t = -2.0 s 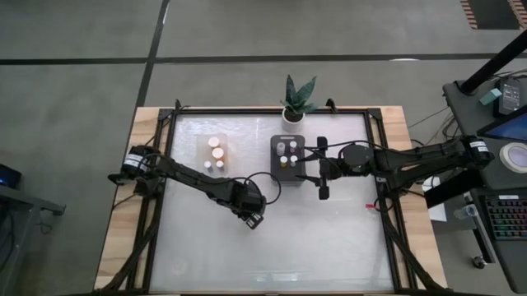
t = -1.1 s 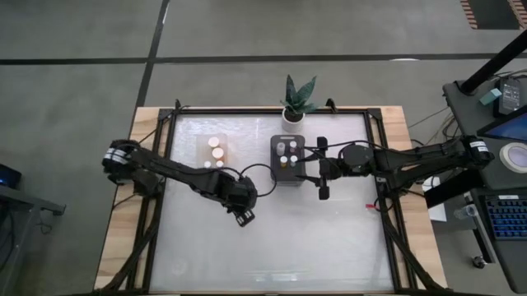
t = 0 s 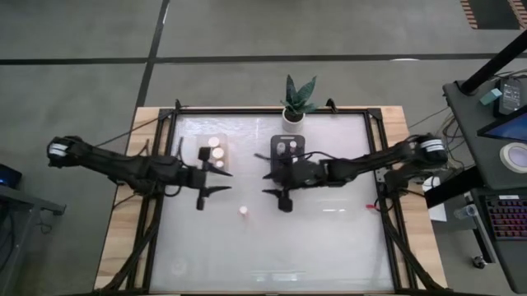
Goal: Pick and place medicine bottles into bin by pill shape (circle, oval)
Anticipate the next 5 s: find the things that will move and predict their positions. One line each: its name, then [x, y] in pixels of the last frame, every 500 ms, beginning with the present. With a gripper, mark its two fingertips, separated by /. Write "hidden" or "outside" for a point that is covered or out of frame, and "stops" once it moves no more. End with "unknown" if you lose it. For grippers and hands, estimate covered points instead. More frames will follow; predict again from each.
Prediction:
small white-capped bottle of red pills: [244, 212] [244, 212] [244, 212] [244, 212] [244, 212] [244, 212] [245, 213] hidden hidden hidden [274, 173]
robot's left gripper: [234, 177]/[233, 186] [224, 174]/[223, 183] stops
robot's right gripper: [263, 189]/[264, 177] [251, 202]/[251, 190] [245, 212]/[244, 201] [242, 216]/[242, 204] [242, 216]/[242, 204] [241, 215]/[241, 204] [242, 215]/[242, 204] [242, 215]/[242, 204] [242, 211]/[242, 206] [247, 206]/[247, 200] [272, 175]/[274, 168]

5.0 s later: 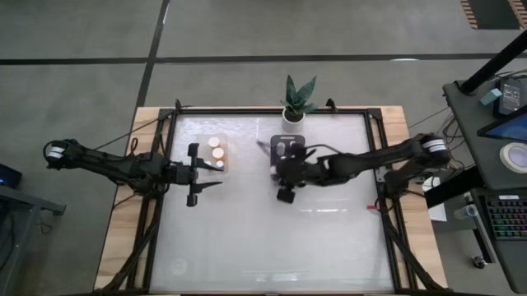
small white-capped bottle of red pills: [274, 173] [283, 170] [291, 169] stops
robot's left gripper: [223, 171]/[223, 181] [223, 170]/[223, 180] [224, 169]/[224, 179] [224, 169]/[224, 179] [224, 169]/[224, 179] [224, 168]/[224, 178] [218, 168]/[219, 178] [212, 169]/[212, 178] [205, 166]/[206, 175] stops
robot's right gripper: [272, 175]/[274, 168] [287, 166]/[290, 161] [289, 170]/[292, 165] [288, 171]/[292, 165] [287, 169]/[292, 162] [286, 162]/[290, 155] [296, 159]/[299, 153] [311, 159]/[313, 152] [327, 158]/[329, 152] [339, 155]/[340, 152] [337, 158]/[338, 155]

